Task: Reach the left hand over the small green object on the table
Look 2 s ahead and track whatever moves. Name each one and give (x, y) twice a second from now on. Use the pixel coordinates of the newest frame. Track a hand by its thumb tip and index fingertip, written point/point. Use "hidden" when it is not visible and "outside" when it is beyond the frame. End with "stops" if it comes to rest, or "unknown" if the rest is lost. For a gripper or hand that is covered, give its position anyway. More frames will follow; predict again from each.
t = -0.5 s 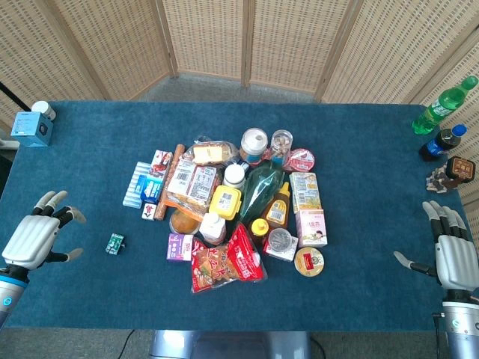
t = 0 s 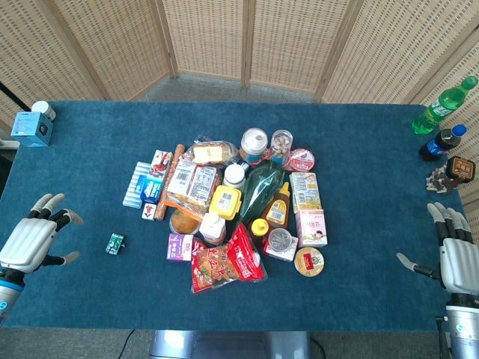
left hand: (78, 254)/(82, 223) (85, 260)/(94, 223) (101, 265)/(112, 229) (113, 264)/(121, 236) (115, 258)/(118, 234)
right hand: (398, 255)/(430, 205) (398, 255)/(430, 205) (402, 255)/(435, 205) (408, 256)/(443, 207) (410, 256)/(445, 206)

